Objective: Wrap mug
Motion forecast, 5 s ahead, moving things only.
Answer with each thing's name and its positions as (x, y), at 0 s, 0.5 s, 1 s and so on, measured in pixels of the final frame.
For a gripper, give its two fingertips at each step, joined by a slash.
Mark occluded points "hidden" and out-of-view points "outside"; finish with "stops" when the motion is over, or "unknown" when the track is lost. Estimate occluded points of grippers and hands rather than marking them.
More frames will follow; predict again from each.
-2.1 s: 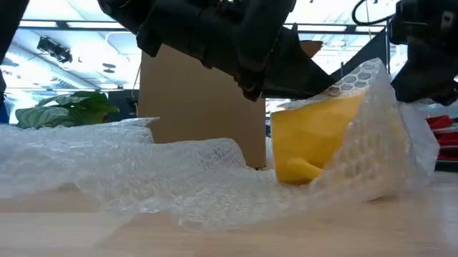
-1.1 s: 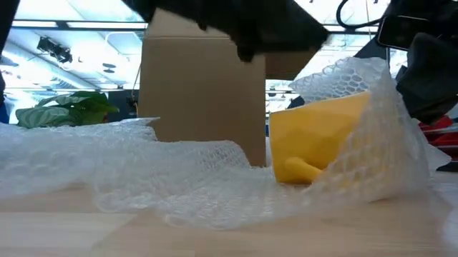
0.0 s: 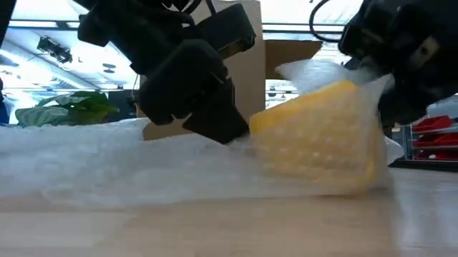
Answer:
yellow mug: (318, 136) (322, 138) (324, 140) (324, 140) (325, 140) (326, 140) (329, 140) stops
clear bubble wrap sheet: (200, 153) (204, 153) (212, 155) (223, 159) (224, 159) (223, 158) (220, 155) (223, 156) (228, 157) (229, 157) (218, 153)
left gripper: (261, 151)/(260, 141) (263, 154)/(262, 144) (264, 156)/(264, 145) (266, 156)/(265, 144) (268, 154)/(267, 143) (270, 153)/(269, 141) (273, 152)/(271, 140) (273, 151)/(272, 140) (273, 151)/(272, 140) (276, 149)/(275, 138) (278, 148)/(276, 137)
right gripper: (354, 114)/(359, 104) (370, 121)/(374, 110) (392, 122)/(396, 111) (411, 116)/(415, 105) (411, 111)/(415, 100) (397, 127)/(399, 116) (392, 129)/(395, 118) (403, 122)/(406, 111) (420, 92)/(424, 82) (429, 104)/(433, 95) (394, 125)/(397, 114)

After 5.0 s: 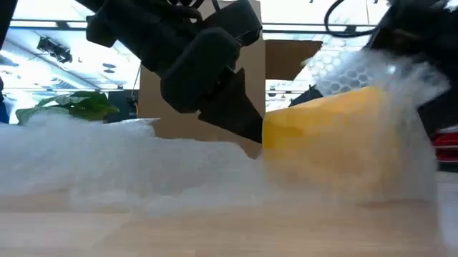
yellow mug: (331, 138) (324, 134) (330, 137) (332, 138) (332, 138) (332, 139) (332, 135) (330, 127) (336, 138) (341, 140) (330, 138)
clear bubble wrap sheet: (218, 153) (200, 141) (222, 155) (230, 162) (230, 164) (229, 151) (215, 149) (202, 148) (215, 151) (224, 155) (211, 154)
left gripper: (278, 148)/(276, 137) (267, 157)/(266, 146) (270, 156)/(269, 144) (271, 155)/(270, 143) (270, 156)/(269, 144) (272, 154)/(271, 142) (275, 151)/(274, 140) (262, 155)/(263, 145) (268, 154)/(268, 143) (276, 149)/(275, 138) (268, 152)/(268, 142)
right gripper: (394, 125)/(397, 114) (361, 114)/(365, 104) (407, 96)/(411, 86) (424, 74)/(427, 59) (407, 55)/(424, 66) (416, 93)/(431, 96) (397, 111)/(402, 99) (362, 98)/(367, 87) (384, 94)/(387, 81) (419, 101)/(428, 86) (394, 111)/(403, 95)

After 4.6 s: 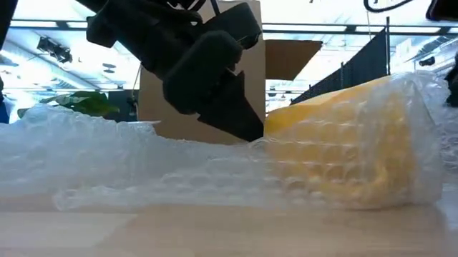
yellow mug: (342, 140) (327, 138) (322, 141) (323, 143) (316, 136) (325, 141) (358, 138) (356, 137) (353, 134) stops
clear bubble wrap sheet: (225, 156) (208, 154) (197, 158) (197, 160) (193, 153) (199, 159) (208, 168) stops
left gripper: (278, 148)/(276, 137) (266, 154)/(265, 143) (258, 158)/(259, 146) (255, 156)/(256, 145) (257, 158)/(258, 147) (263, 159)/(264, 148) (296, 138)/(293, 128) (293, 142)/(291, 132) (291, 144)/(289, 134) (291, 144)/(289, 134) (284, 145)/(283, 136)
right gripper: (426, 104)/(437, 87) (386, 112)/(394, 97) (376, 127)/(383, 113) (383, 152)/(388, 135) (360, 134)/(367, 119) (386, 139)/(399, 109) (404, 143)/(409, 128) (397, 141)/(402, 131) (392, 138)/(397, 127) stops

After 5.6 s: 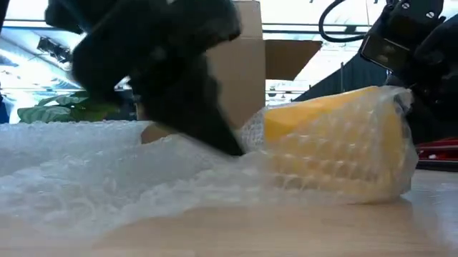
yellow mug: (335, 142) (351, 132) (357, 133) (360, 137) (364, 141) (343, 136) (338, 130) (352, 139) (351, 143) (349, 141) (345, 139)
clear bubble wrap sheet: (197, 164) (200, 171) (207, 167) (215, 160) (223, 153) (205, 181) (212, 166) (225, 152) (225, 153) (220, 149) (211, 142)
left gripper: (240, 156)/(245, 151) (273, 165)/(280, 156) (282, 166)/(289, 156) (285, 165)/(292, 155) (288, 164)/(294, 153) (278, 172)/(286, 163) (280, 173)/(286, 165) (285, 164)/(290, 155) stops
right gripper: (383, 146)/(388, 136) (393, 137)/(399, 127) (403, 139)/(409, 128) (413, 143)/(418, 132) (422, 146)/(428, 136) (394, 141)/(400, 131) (386, 116)/(393, 105) (407, 91)/(412, 78) (423, 111)/(432, 90) (407, 146)/(416, 121) (391, 141)/(397, 125)

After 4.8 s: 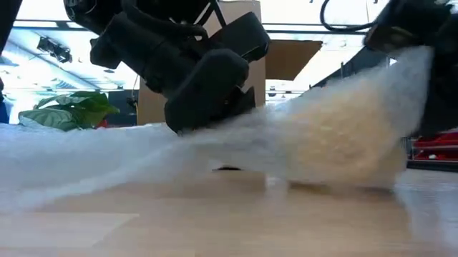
yellow mug: (343, 138) (346, 140) (349, 142) (351, 144) stops
clear bubble wrap sheet: (211, 143) (212, 140) (213, 138) (212, 140) (204, 164) (206, 165) (207, 165) (204, 163) (204, 162) (208, 164) (213, 167)
right gripper: (390, 139)/(397, 125) (391, 143)/(397, 126) (393, 147)/(397, 127) (397, 145)/(401, 124) (415, 121)/(419, 104) (423, 115)/(428, 94) (427, 111)/(432, 88) (413, 115)/(418, 98) (405, 119)/(410, 106) (407, 123)/(412, 111) (414, 124)/(420, 113)

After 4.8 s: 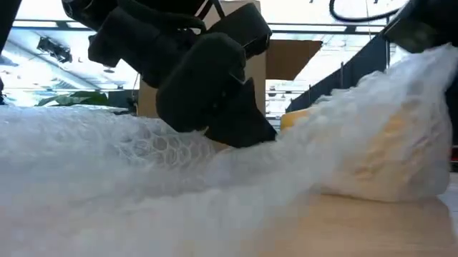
clear bubble wrap sheet: (211, 166) (215, 168) (218, 167) (218, 150) (211, 132) (177, 110) (143, 87) (151, 111) (162, 123) (152, 155) (147, 186)
left gripper: (286, 160)/(291, 151) (287, 160)/(292, 151) (287, 160)/(292, 152) (284, 163)/(289, 154) (273, 160)/(279, 151) (230, 136)/(237, 126) (187, 112)/(194, 101) (143, 54)/(149, 49) (118, 101)/(140, 91) (81, 167)/(103, 158) (44, 187)/(55, 186)
right gripper: (408, 125)/(414, 114) (424, 123)/(430, 112) (430, 121)/(436, 111) (398, 121)/(404, 111) (372, 121)/(379, 111) outside outside outside outside outside outside

